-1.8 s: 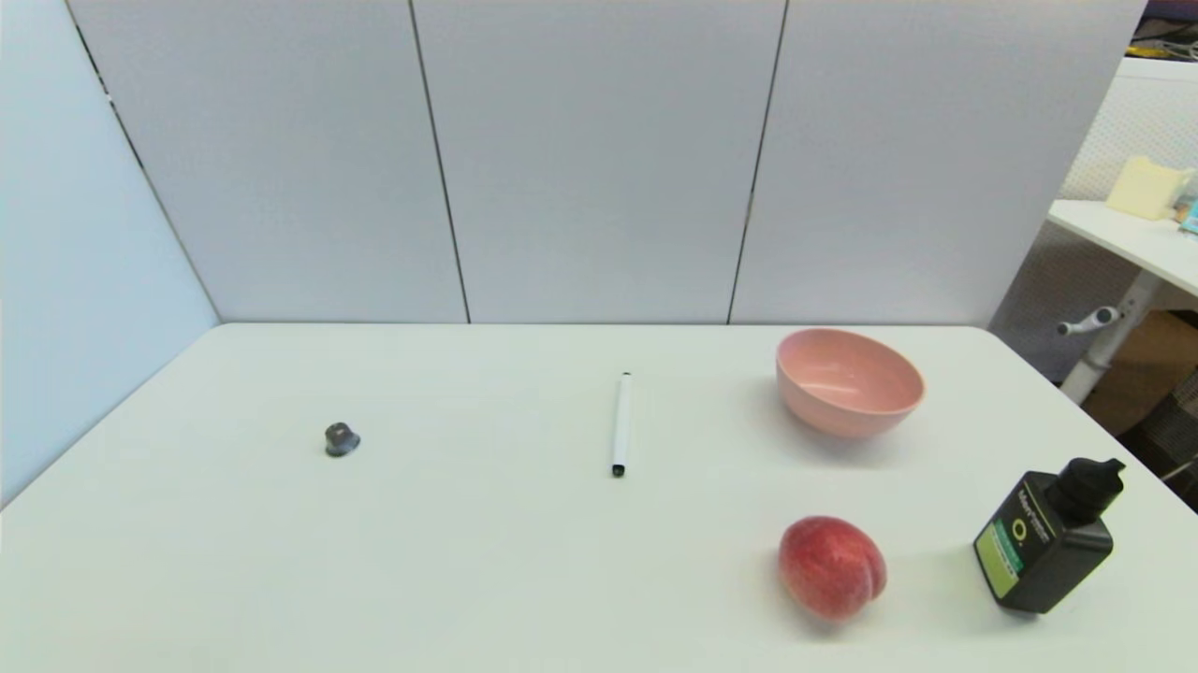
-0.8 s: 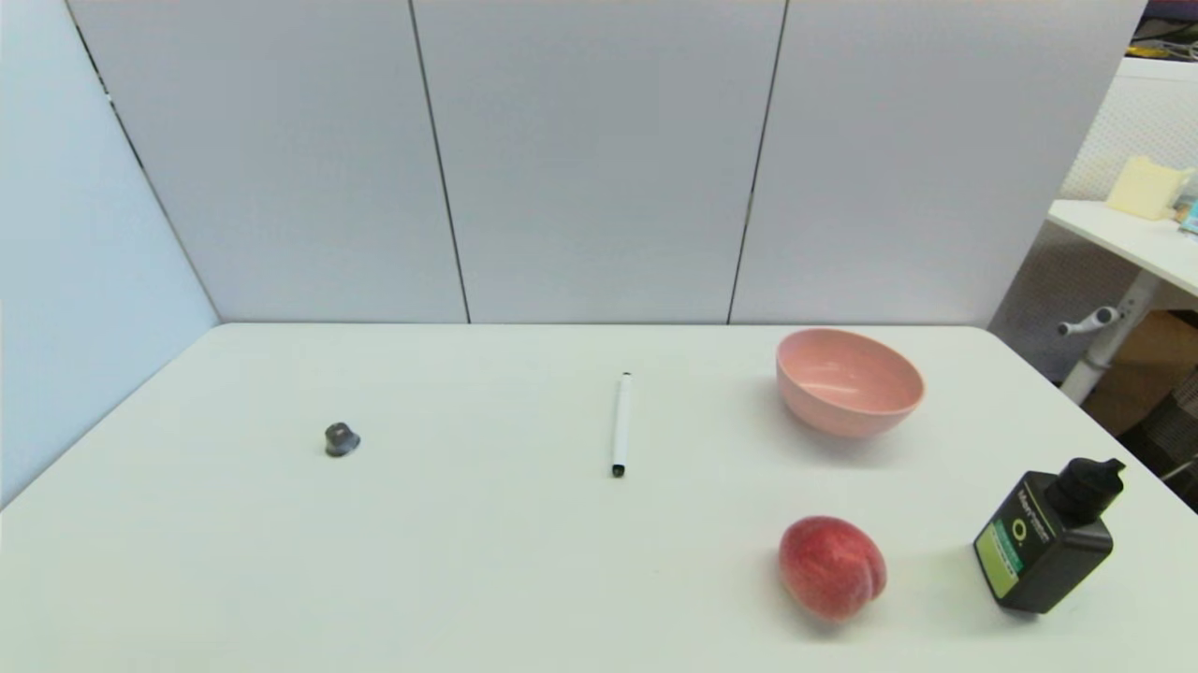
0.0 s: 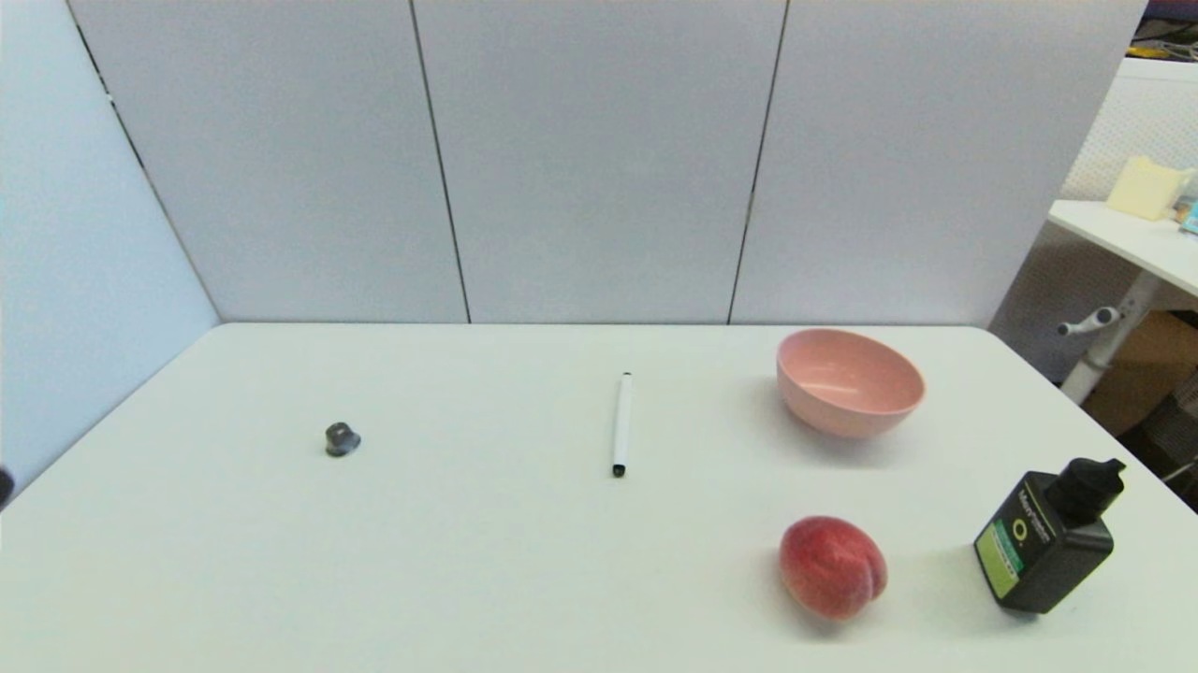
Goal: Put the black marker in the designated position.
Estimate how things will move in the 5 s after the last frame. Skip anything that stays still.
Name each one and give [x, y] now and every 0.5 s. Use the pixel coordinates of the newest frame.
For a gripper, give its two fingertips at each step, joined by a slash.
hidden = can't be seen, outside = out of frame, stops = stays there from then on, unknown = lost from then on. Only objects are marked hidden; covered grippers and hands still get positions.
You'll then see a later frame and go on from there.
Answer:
white marker with black ends: [622, 424] [622, 424] [622, 424] [622, 424] [622, 424] [622, 424] [622, 424] [555, 391] [445, 336] [335, 280] [231, 312]
black robot gripper: outside [606, 226]/[612, 234] [600, 292]/[625, 297] [593, 363]/[639, 365] [589, 417]/[651, 417] [592, 421]/[653, 421] [606, 421]/[639, 421] [549, 384]/[566, 385] [440, 324]/[458, 326] [331, 264]/[350, 268] [229, 302]/[237, 315]

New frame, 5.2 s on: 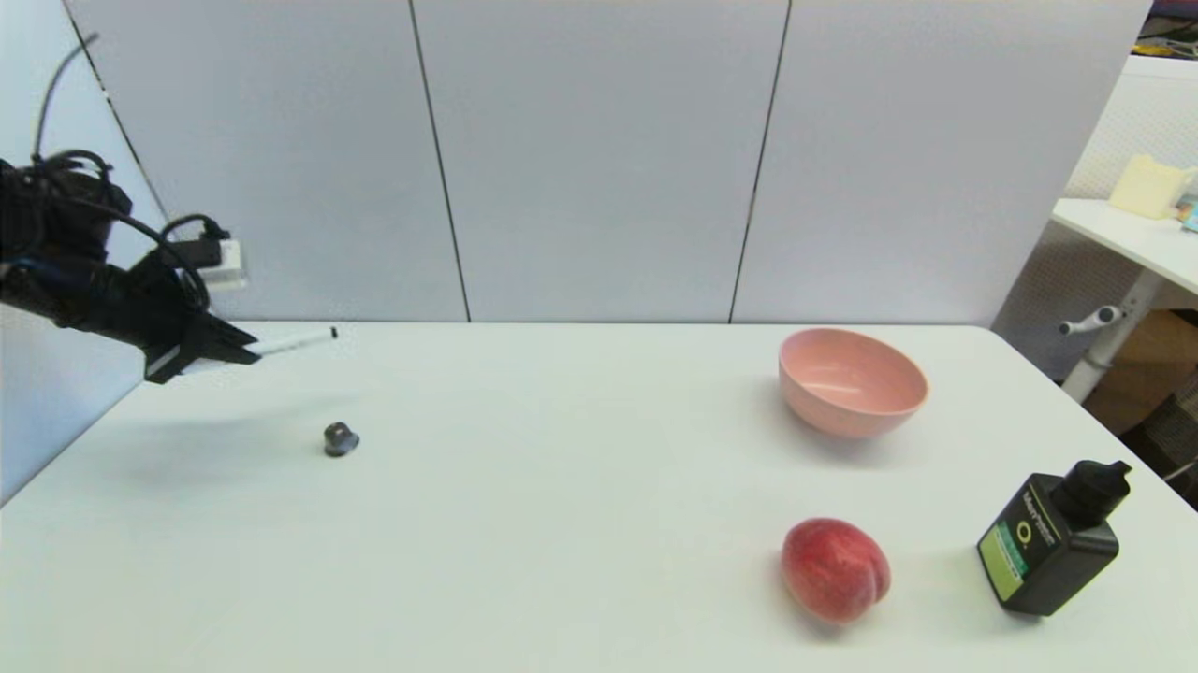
white marker with black ends: [260, 350] [357, 362] [369, 371] [375, 380] [363, 387] stops
black robot gripper: [258, 340]/[260, 357] [362, 351]/[360, 369] [373, 359]/[371, 377] [377, 367]/[375, 384] [380, 359]/[374, 398] [326, 277]/[330, 337] [189, 303]/[193, 312] [68, 558]/[73, 566] outside outside outside

